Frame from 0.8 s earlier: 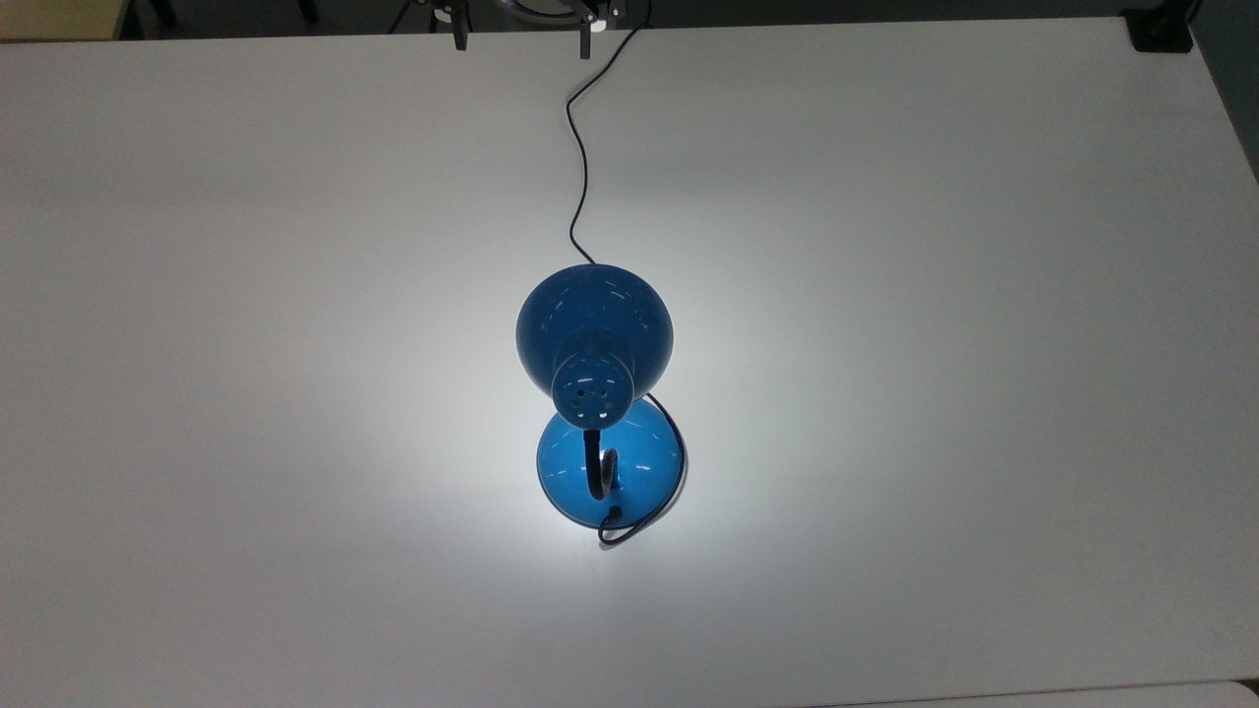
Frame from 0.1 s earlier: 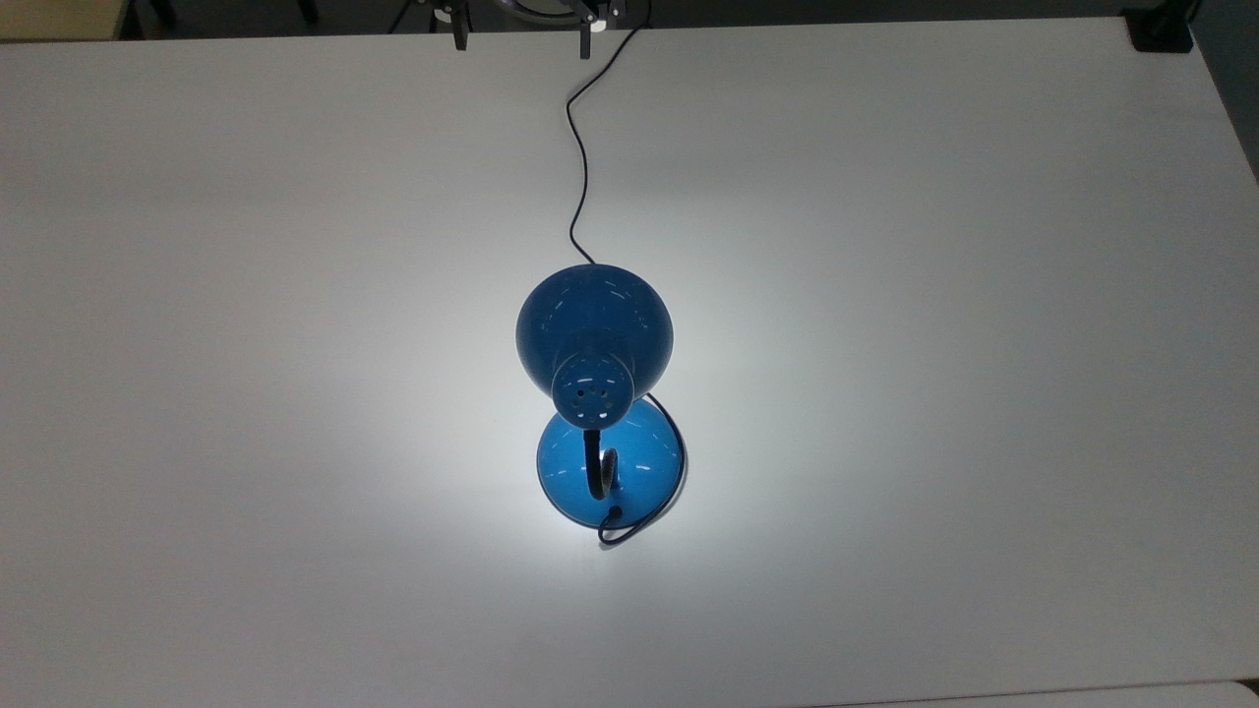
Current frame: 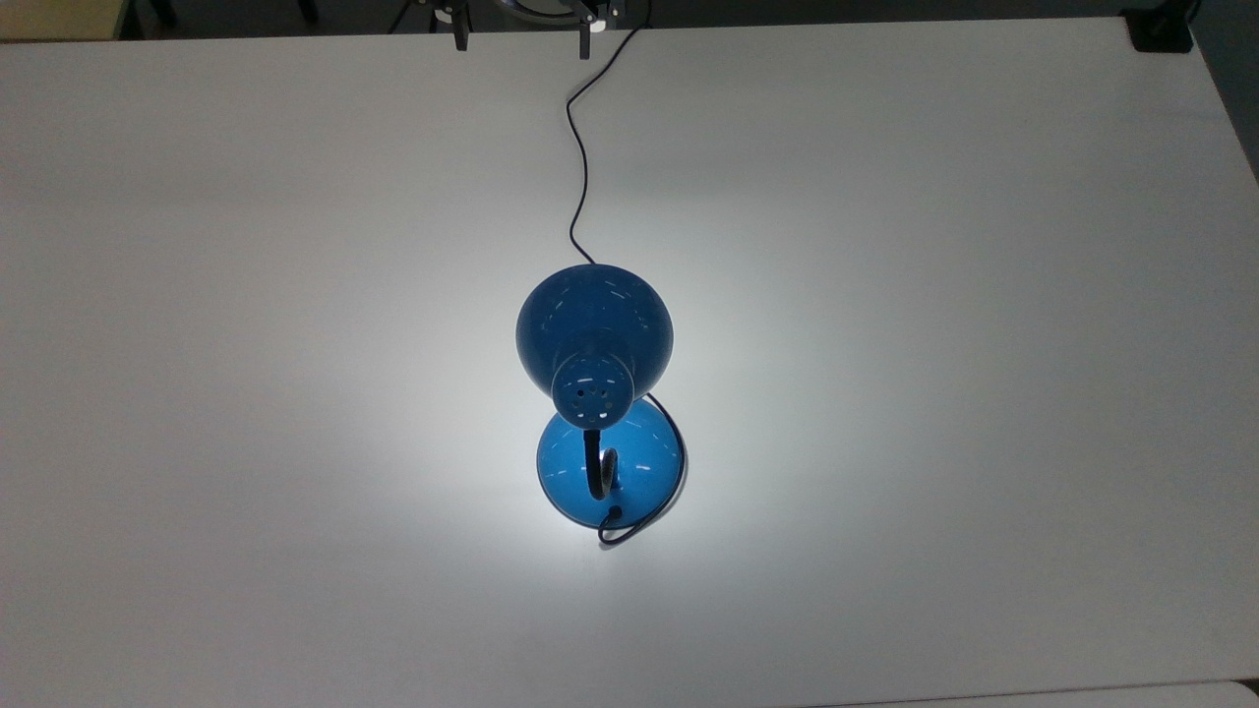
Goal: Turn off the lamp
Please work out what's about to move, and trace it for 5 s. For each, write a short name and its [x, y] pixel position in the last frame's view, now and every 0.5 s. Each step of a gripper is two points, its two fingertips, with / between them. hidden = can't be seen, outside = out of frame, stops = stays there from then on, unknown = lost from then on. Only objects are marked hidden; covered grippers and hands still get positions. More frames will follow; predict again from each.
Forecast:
black two-finger robot gripper: [462, 47]/[584, 55] [496, 58]/[547, 61] [515, 65]/[525, 65] [527, 69]/[537, 69] [552, 116]/[559, 116] [571, 237]/[579, 237] [583, 328]/[591, 328] [583, 368]/[591, 368] [583, 391]/[591, 391] [588, 405]/[596, 405] [596, 406]/[604, 406]

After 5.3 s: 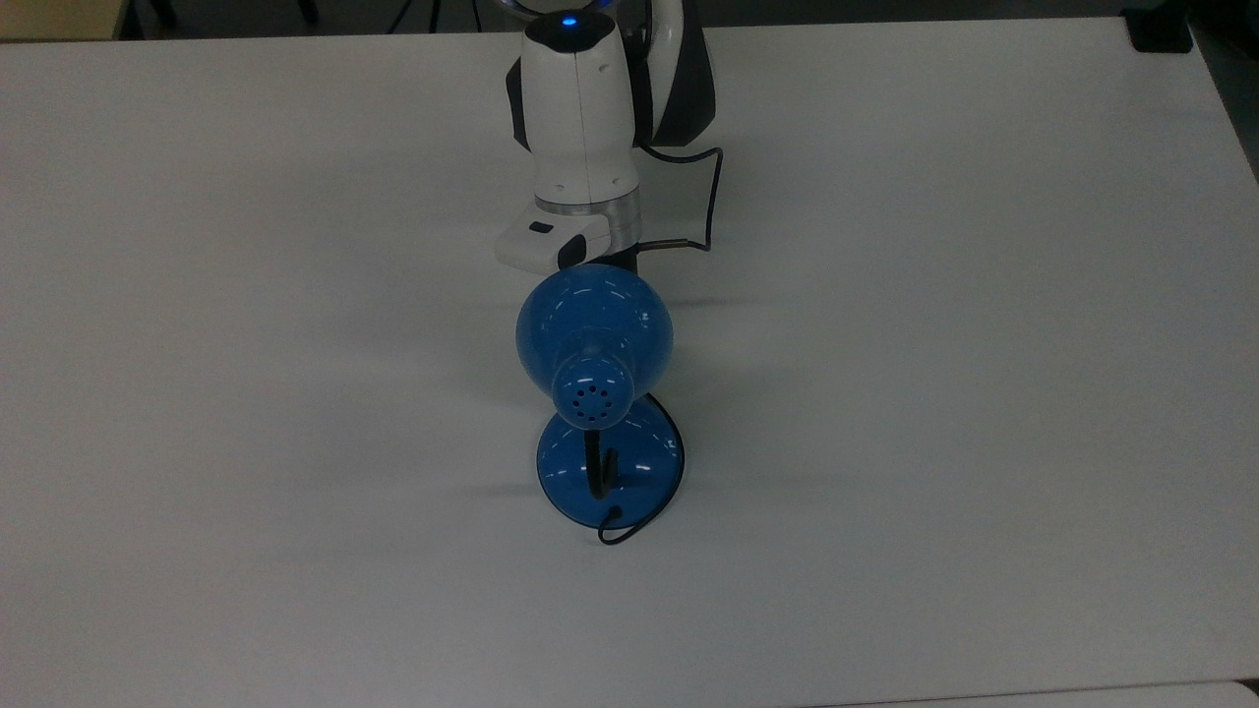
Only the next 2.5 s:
black two-finger robot gripper: [600, 405]/[608, 405] [599, 396]/[607, 396] [593, 343]/[601, 343] [578, 227]/[587, 227] [558, 148]/[583, 148] [512, 99]/[603, 101]

